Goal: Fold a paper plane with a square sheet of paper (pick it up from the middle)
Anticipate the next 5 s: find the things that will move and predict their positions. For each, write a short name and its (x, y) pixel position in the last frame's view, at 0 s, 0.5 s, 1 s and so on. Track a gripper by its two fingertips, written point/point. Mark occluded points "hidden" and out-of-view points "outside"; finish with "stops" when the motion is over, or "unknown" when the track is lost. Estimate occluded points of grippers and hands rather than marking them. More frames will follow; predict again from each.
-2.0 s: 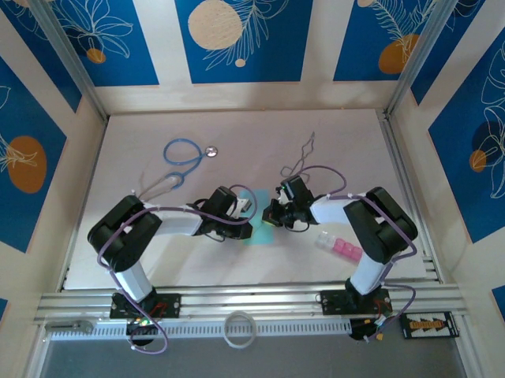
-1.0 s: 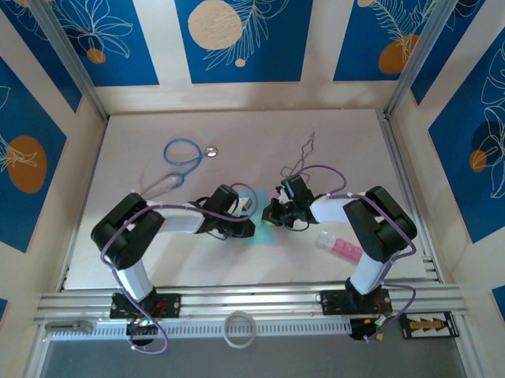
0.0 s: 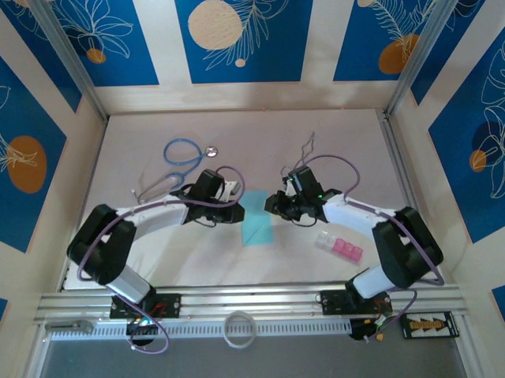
light blue folded paper: (256, 218) (256, 218) (256, 218) (256, 217) (256, 217) (256, 216) (255, 216) (255, 216) (259, 212) (272, 202) (290, 197)
robot's left gripper: (242, 218)/(244, 218) (248, 216)/(249, 216) (245, 223)/(245, 223) (245, 224)/(245, 224) (245, 224)/(245, 224) (245, 224)/(245, 224) (245, 224)/(245, 224) (244, 224)/(244, 225) (241, 216)/(244, 216) (223, 194)/(233, 195) (199, 190)/(222, 189)
robot's right gripper: (267, 208)/(272, 211) (268, 231)/(275, 234) (268, 237)/(275, 241) (261, 232)/(268, 235) (258, 218)/(268, 224) (260, 215)/(267, 219) (263, 216)/(267, 219) (262, 215)/(265, 216) (267, 213)/(267, 213) (281, 196)/(282, 196) (293, 194)/(293, 194)

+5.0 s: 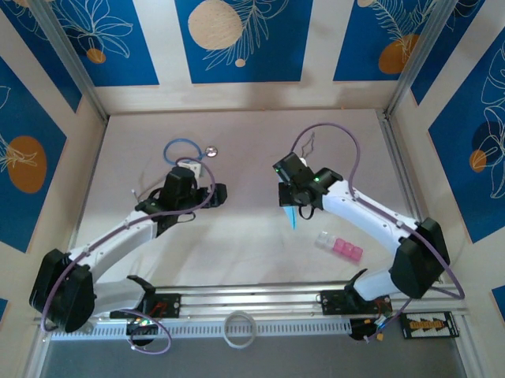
light blue folded paper: (290, 197) (278, 209) (254, 215) (249, 216) stops
robot's left gripper: (199, 190)/(222, 189) (169, 192)/(196, 185) (156, 197)/(180, 189) (198, 206)/(212, 202) (221, 214)/(232, 209) (230, 221)/(238, 217) (234, 223)/(240, 220) (235, 224)/(241, 221) (238, 219)/(245, 215) (232, 228)/(240, 224) (233, 236)/(241, 232)
robot's right gripper: (292, 194)/(293, 194) (278, 200)/(278, 200) (235, 216)/(243, 213) (262, 214)/(263, 214) (258, 218)/(259, 218) stops

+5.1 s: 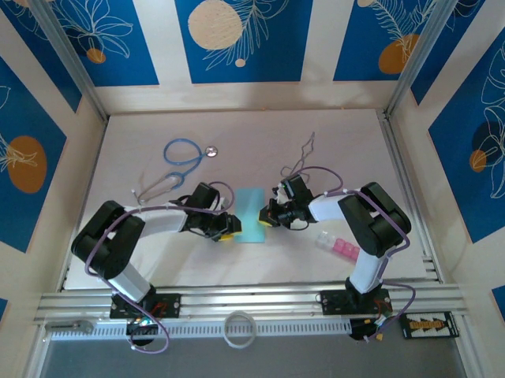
robot's left gripper: (233, 236)/(241, 232) (238, 232)/(246, 228) (238, 225)/(246, 221) (240, 220)/(243, 218) (238, 221)/(238, 221) stops
robot's right gripper: (260, 220)/(260, 220) (260, 220)/(260, 220) (260, 220)/(260, 220) (260, 220)/(260, 220) (254, 216)/(261, 216) (240, 242)/(246, 233) (238, 238)/(244, 229) (240, 235)/(244, 227) (241, 231)/(245, 226) stops

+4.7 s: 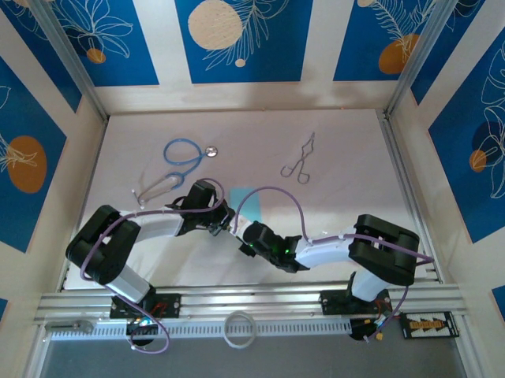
robot's left gripper: (237, 220)/(237, 220) (230, 219)/(236, 213) (235, 189)/(239, 186) (246, 204)/(248, 203) (245, 208)/(246, 207) stops
robot's right gripper: (242, 230)/(244, 227) (244, 229)/(244, 229) (245, 228)/(245, 227) (242, 230)/(242, 230) (245, 227)/(246, 227) (249, 226)/(249, 226) (252, 227)/(252, 227) stops

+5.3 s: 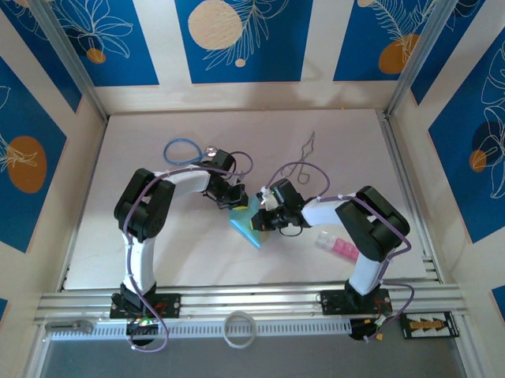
robot's left gripper: (245, 208)/(246, 207) (245, 208)/(246, 207) (245, 208)/(246, 207) (245, 208)/(246, 207) (242, 204)/(247, 203) (235, 205)/(235, 205) (242, 222)/(243, 222) (244, 225)/(244, 225) (242, 229)/(242, 229) stops
robot's right gripper: (252, 225)/(253, 225) (253, 226)/(253, 226) (252, 226)/(252, 226) (252, 227)/(253, 227) (252, 226)/(252, 226) (252, 226)/(252, 226) (252, 226)/(252, 226) (252, 226)/(252, 226) (252, 226)/(252, 226) (254, 214)/(259, 214) (244, 238)/(244, 238)

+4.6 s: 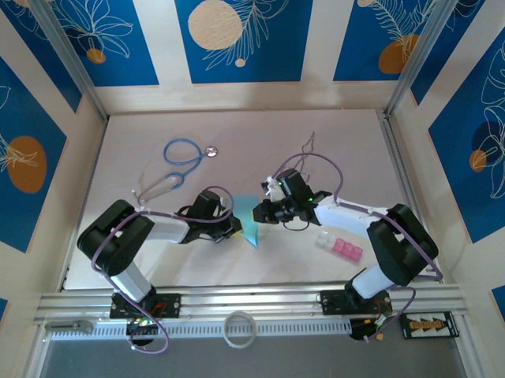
robot's right gripper: (253, 217)/(254, 217) (245, 239)/(245, 239) (250, 240)/(250, 240) (251, 242)/(251, 242) (246, 237)/(246, 237) (248, 243)/(249, 243) (254, 250)/(254, 250) (246, 234)/(246, 234) (251, 239)/(251, 240) stops

